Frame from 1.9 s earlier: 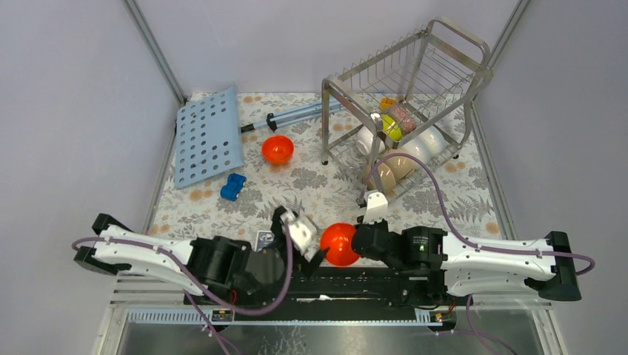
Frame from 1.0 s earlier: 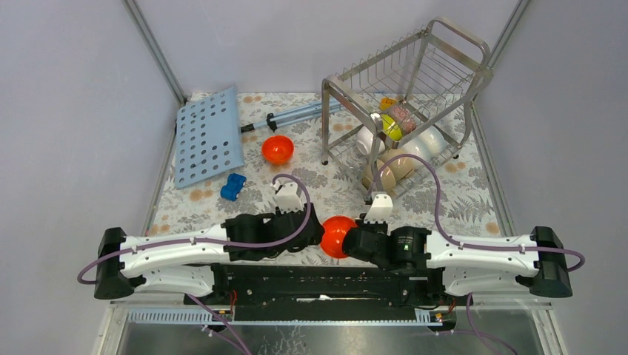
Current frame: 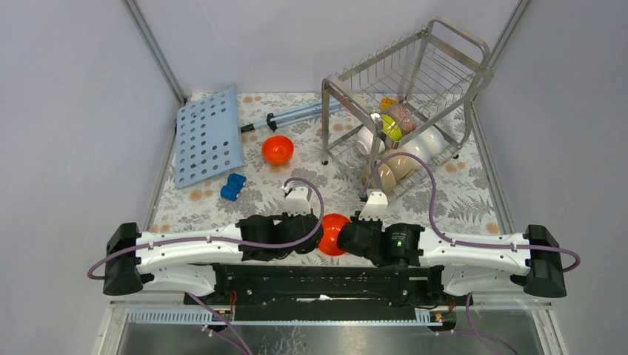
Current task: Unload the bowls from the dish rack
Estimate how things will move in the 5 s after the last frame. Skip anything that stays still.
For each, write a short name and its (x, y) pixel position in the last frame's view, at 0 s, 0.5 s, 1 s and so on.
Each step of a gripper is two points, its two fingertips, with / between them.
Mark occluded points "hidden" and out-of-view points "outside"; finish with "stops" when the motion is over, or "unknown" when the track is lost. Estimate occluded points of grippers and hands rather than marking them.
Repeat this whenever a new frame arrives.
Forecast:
orange bowl: (335, 234) (329, 229) (307, 195) (288, 163) (282, 143) (277, 140) (278, 144) stops
robot's left gripper: (315, 233)/(317, 233) (314, 235)/(314, 235) (296, 210)/(296, 210) (267, 161)/(267, 161) (268, 150)/(268, 150) (264, 150)/(264, 150) (265, 155)/(265, 155) (265, 157)/(266, 155) (263, 158)/(269, 153) (260, 153)/(265, 149) (261, 153)/(263, 152)
robot's right gripper: (352, 232)/(352, 232) (342, 233)/(355, 233) (333, 237)/(356, 228) (336, 260)/(354, 246) (338, 263)/(355, 252) (337, 263)/(354, 252) (338, 262)/(356, 252) stops

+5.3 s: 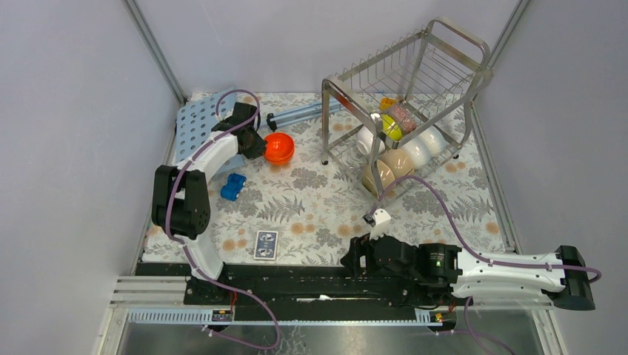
metal dish rack: (405, 114) (405, 114) (405, 114) (405, 114) (405, 114) (404, 114) (397, 114) (390, 114) (385, 113) stops
beige bowl: (380, 177) (380, 177) (380, 177) (380, 177) (380, 177) (379, 177) (372, 176) (365, 175) (359, 173) stops
robot's left gripper: (262, 153)/(263, 152) (258, 152)/(263, 149) (279, 152)/(299, 147) (334, 174)/(357, 189) (362, 163)/(384, 176) (375, 165)/(385, 169) (380, 168)/(381, 168) (361, 166)/(362, 166) (351, 162)/(352, 163) stops
robot's right gripper: (341, 260)/(360, 250) (343, 260)/(363, 250) (366, 215)/(389, 203) (396, 189)/(425, 184) (400, 199)/(426, 199) (399, 204)/(424, 205) (396, 204)/(422, 204) (400, 198)/(429, 197) (396, 182)/(428, 183) (446, 156)/(469, 175) (446, 136)/(469, 152)

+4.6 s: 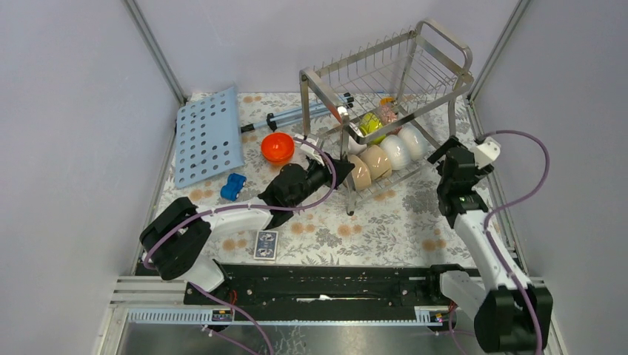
metal dish rack: (385, 113) (385, 113) (384, 112) (386, 112) (394, 114) (399, 115) (399, 117) (396, 116) (390, 114) stops
beige bowl: (357, 173) (357, 173) (356, 172) (354, 170) (349, 166) (341, 158) (341, 156) (339, 156) (333, 155) stops
robot's left gripper: (351, 162)/(352, 163) (351, 162)/(352, 163) (351, 162)/(352, 163) (347, 158)/(348, 158) (338, 150)/(341, 151) (327, 136)/(330, 137) (325, 131)/(329, 132) (323, 131)/(327, 132) (314, 132)/(320, 133) (299, 147)/(318, 147) (280, 164)/(304, 162)
robot's right gripper: (443, 151)/(465, 168) (444, 132)/(467, 147) (445, 123)/(460, 130) (449, 129)/(458, 132) (455, 148)/(465, 152) (449, 168)/(459, 174) (445, 176)/(455, 182) (443, 174)/(452, 180) (433, 168)/(447, 176) (431, 171)/(452, 183) (403, 178)/(423, 184)

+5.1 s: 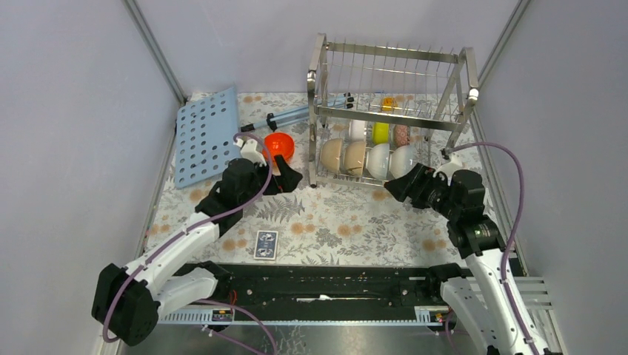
robot's left gripper: (278, 176)/(301, 174) (273, 192)/(294, 188) (273, 196)/(294, 191) stops
robot's right gripper: (385, 184)/(401, 188) (355, 187)/(369, 190) (338, 166)/(351, 169) (332, 153)/(344, 156) (333, 151)/(345, 154) (331, 154)/(340, 156) (330, 150)/(335, 152) stops

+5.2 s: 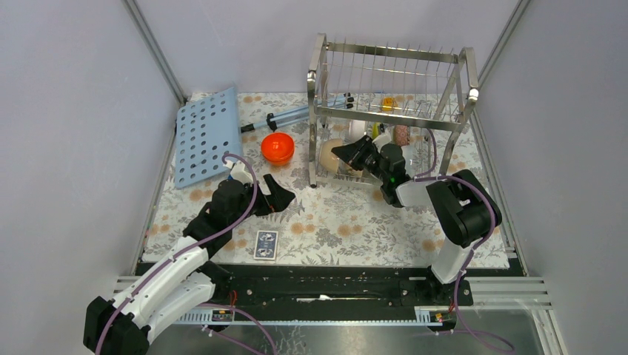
metal dish rack: (389, 115) (389, 115) (389, 116) (392, 118) (392, 119) (392, 119) (393, 119) (393, 121) (402, 136) stops
beige bowl: (332, 156) (332, 156) (333, 157) (336, 161) (337, 163) (337, 163) (337, 163) (337, 164) (341, 177) stops
robot's left gripper: (273, 198)/(294, 194) (273, 197)/(293, 194) (272, 197)/(293, 194) (273, 197)/(294, 194) (273, 198)/(294, 194) (273, 198)/(294, 194) (274, 197)/(295, 193) (276, 194)/(297, 190) (300, 172)/(323, 176) (306, 165)/(329, 168) (311, 161)/(332, 163)
robot's right gripper: (334, 148)/(335, 149) (334, 147)/(335, 148) (335, 147)/(336, 148) (339, 153)/(340, 154) (339, 153)/(344, 156) (341, 163)/(349, 165) (342, 167)/(353, 167) (342, 169)/(354, 169) (368, 200)/(382, 199) (367, 200)/(383, 199) (354, 198)/(367, 201)

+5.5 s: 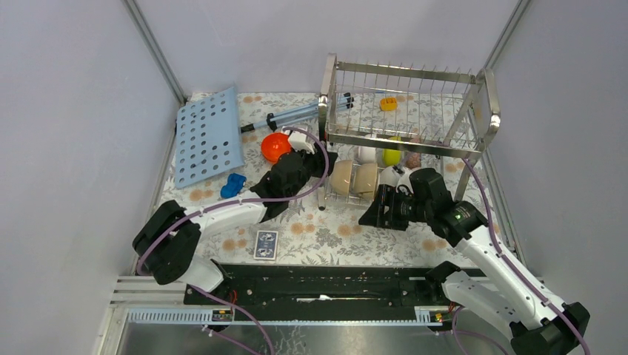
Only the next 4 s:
metal dish rack: (402, 136) (401, 134) (395, 129) (388, 126) (381, 123) stops
beige bowl: (341, 177) (340, 172) (336, 165) (330, 160) (324, 157) stops
robot's left gripper: (325, 151)/(336, 153) (326, 146)/(333, 147) (320, 136)/(328, 137) (311, 132)/(319, 132) (304, 128)/(311, 128) stops
robot's right gripper: (359, 221)/(374, 224) (368, 244)/(383, 246) (377, 238)/(391, 234) (404, 199)/(422, 196) (424, 189)/(445, 195) (435, 179)/(455, 190) (402, 188)/(417, 194) (432, 161)/(452, 171) (472, 151)/(487, 169)

